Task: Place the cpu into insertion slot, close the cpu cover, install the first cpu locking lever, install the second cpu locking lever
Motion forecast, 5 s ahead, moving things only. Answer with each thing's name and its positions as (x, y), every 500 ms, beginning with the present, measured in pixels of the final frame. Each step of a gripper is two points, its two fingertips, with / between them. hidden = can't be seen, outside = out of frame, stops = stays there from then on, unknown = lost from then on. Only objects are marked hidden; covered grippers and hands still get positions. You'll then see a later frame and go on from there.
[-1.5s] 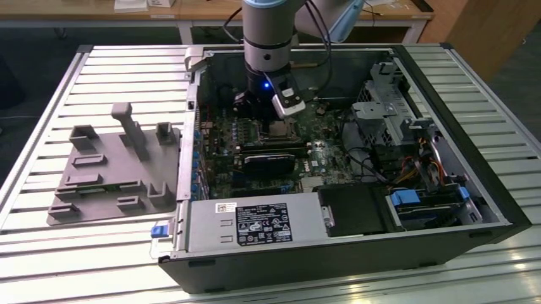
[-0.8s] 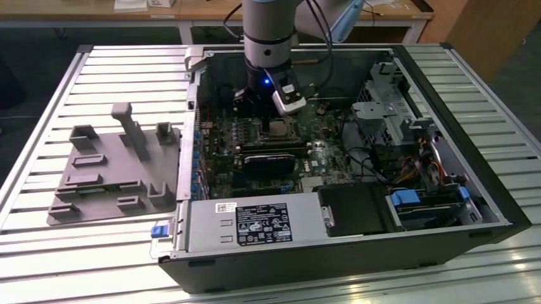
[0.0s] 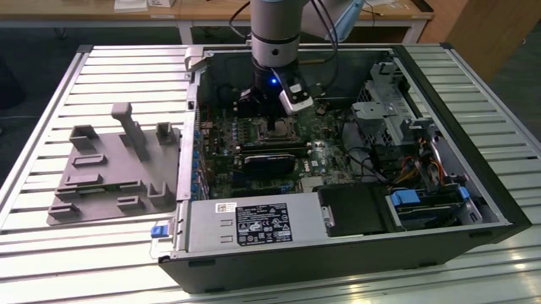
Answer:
gripper: (272, 130)/(272, 130) (277, 130)/(277, 130) (277, 128)/(277, 128) (278, 123)/(277, 123) (278, 121)/(278, 121) (278, 121)/(278, 121) (278, 121)/(278, 121) (278, 121)/(278, 121) (277, 121)/(277, 121) (271, 121)/(271, 121) (265, 121)/(265, 121)

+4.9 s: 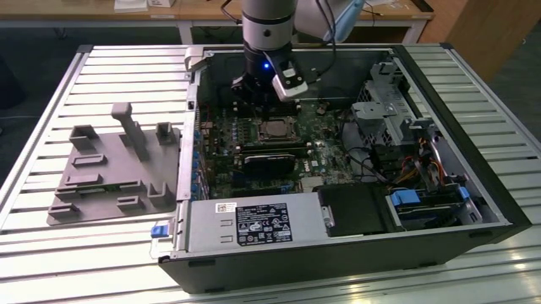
gripper: (266, 121)/(266, 121) (261, 122)/(261, 122) (256, 122)/(256, 122) (253, 122)/(253, 122) (251, 119)/(251, 119) (249, 116)/(249, 116) (248, 113)/(248, 113) (247, 110)/(247, 110) (246, 106)/(246, 106) stops

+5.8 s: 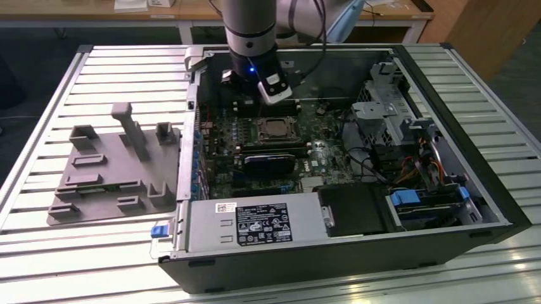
metal cpu locking lever: (261, 106) (269, 110) stops
gripper: (258, 106)/(258, 106) (262, 106)/(262, 106) (263, 107)/(262, 107) (266, 107)/(266, 107) (269, 107)/(268, 107) (269, 108)/(269, 108) (271, 108)/(271, 108) (273, 109)/(273, 109) stops

